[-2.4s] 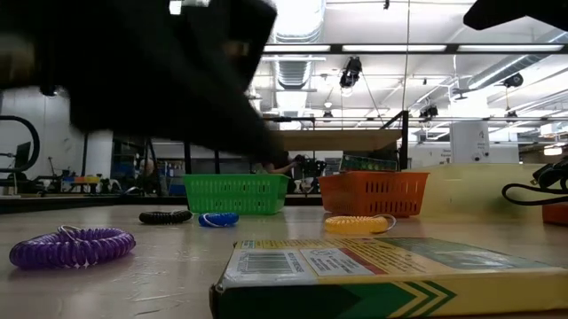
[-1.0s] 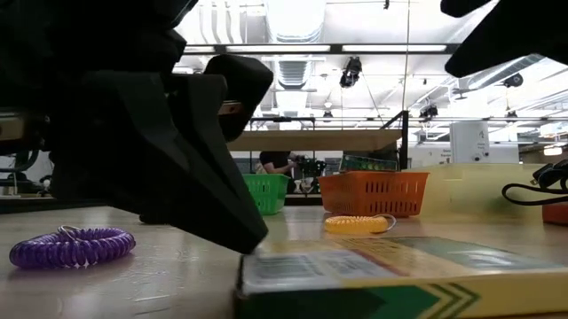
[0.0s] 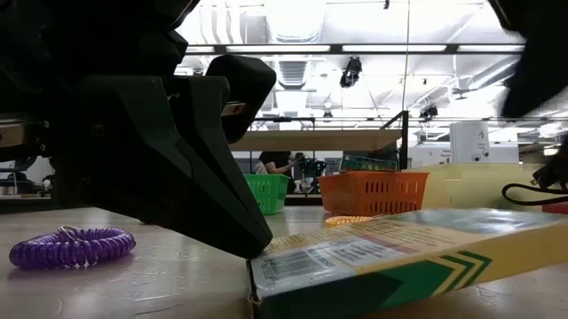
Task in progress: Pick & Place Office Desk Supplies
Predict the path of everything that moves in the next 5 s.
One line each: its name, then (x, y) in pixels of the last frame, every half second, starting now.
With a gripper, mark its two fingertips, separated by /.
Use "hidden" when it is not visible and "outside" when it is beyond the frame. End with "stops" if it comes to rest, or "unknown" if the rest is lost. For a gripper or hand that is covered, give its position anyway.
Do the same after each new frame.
yellow and green crayon box: (428, 253) (428, 252) (429, 255) (414, 241) (393, 218) (393, 216) (393, 215) stops
robot's left gripper: (239, 243)/(237, 244) (238, 243)/(237, 244) (239, 242)/(238, 243) (240, 242)/(238, 243) (242, 241)/(240, 242) (242, 240)/(241, 241) (243, 239)/(242, 240) (246, 236)/(244, 237) (261, 214)/(246, 224) (284, 172)/(249, 195) (272, 148)/(223, 172)
robot's right gripper: (519, 129)/(559, 182) (533, 166)/outside (494, 185)/(541, 252) (456, 172)/(495, 237) (396, 162)/(435, 222) (394, 154)/(429, 215) (404, 168)/(424, 202) (408, 173)/(416, 187) (410, 175)/(418, 190) stops

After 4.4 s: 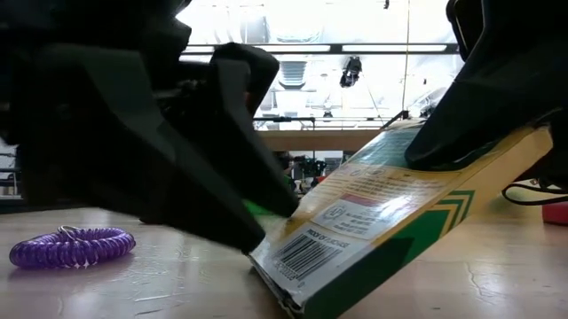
yellow and green crayon box: (397, 213) (397, 213) (397, 214) (392, 206) (378, 167) (368, 135) (356, 101) (349, 43) (364, 62) (379, 97) (381, 135)
robot's left gripper: (277, 188)/(243, 211) (283, 163)/(235, 191) outside outside (126, 12)/outside (124, 14)/outside (124, 15)/(110, 0) (123, 20)/(109, 7) stops
robot's right gripper: (409, 175)/(418, 190) (410, 177)/(418, 192) (410, 178)/(419, 193) (403, 166)/(411, 181) (392, 123)/(400, 138) (385, 83)/(390, 94) (366, 76)/(369, 82) (354, 13)/(356, 16) (374, 57)/(376, 57) (381, 81)/(383, 80) (382, 126)/(383, 126)

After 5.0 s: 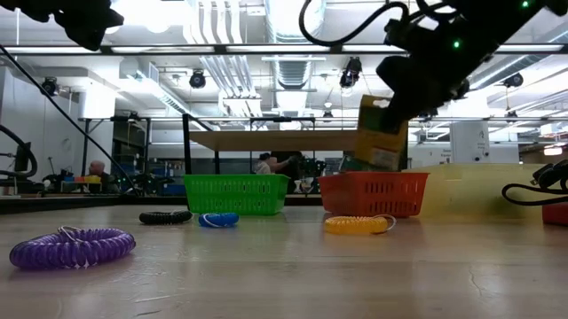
yellow and green crayon box: (381, 135) (377, 142) (377, 149) (373, 147) (369, 149) (361, 159) (358, 161) stops
dark green box: (367, 175) (353, 179) stops
robot's right gripper: (382, 126)/(383, 126) (378, 134)/(380, 133) (377, 148)/(379, 146) (371, 145)/(376, 144) (362, 142)/(372, 141) (345, 128)/(359, 130) (343, 126)/(359, 129) (328, 90)/(342, 95) (333, 64)/(339, 67) (338, 46)/(334, 60) (342, 44)/(338, 63)

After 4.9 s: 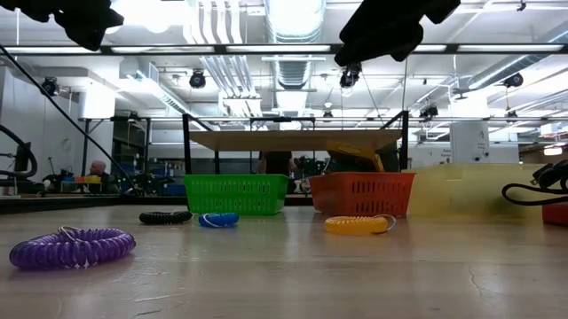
yellow coil keychain: (358, 225) (358, 225) (358, 225) (364, 226) (364, 226) (361, 226) (335, 154) (278, 93) (249, 119) (239, 164) (235, 190)
robot's right gripper: (343, 43)/(338, 63) (343, 151)/(334, 157) (351, 209)/(347, 208) (355, 246)/(353, 240) (354, 242)/(353, 239) (354, 241)/(353, 240) (325, 146)/(325, 147) (252, 49)/(254, 51) (238, 114)/(240, 116) (225, 164)/(228, 165) (221, 162)/(229, 165)

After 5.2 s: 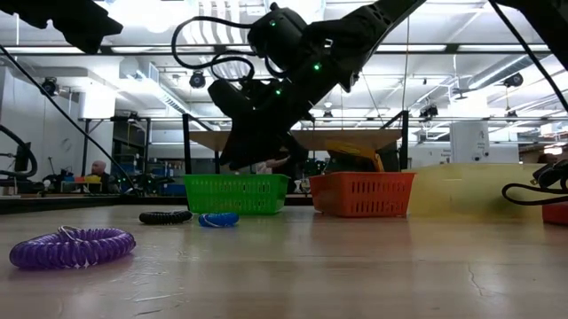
robot's right gripper: (221, 162)/(230, 166) (221, 160)/(227, 163) (199, 120)/(207, 122) (218, 104)/(227, 107) (219, 162)/(223, 161) (219, 225)/(223, 217) (214, 226)/(217, 217) (216, 224)/(219, 219) (218, 222)/(219, 221) (218, 223)/(219, 221) (217, 218)/(217, 216)

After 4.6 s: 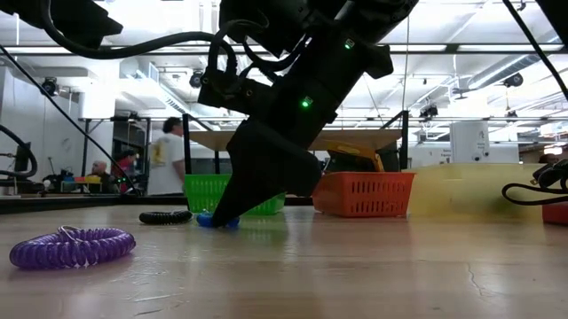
blue coil keychain: (217, 220) (213, 210) (206, 193) (196, 144) (200, 101) (225, 105) (240, 140) (249, 175) (249, 189) (249, 193) (249, 201)
robot's right gripper: (218, 223)/(219, 221) (215, 211)/(216, 210) (207, 178)/(208, 177) (200, 119)/(201, 119) (202, 82)/(203, 82) (231, 82)/(233, 82) (238, 122)/(240, 122) (246, 164)/(247, 164) (247, 172)/(249, 172) stops

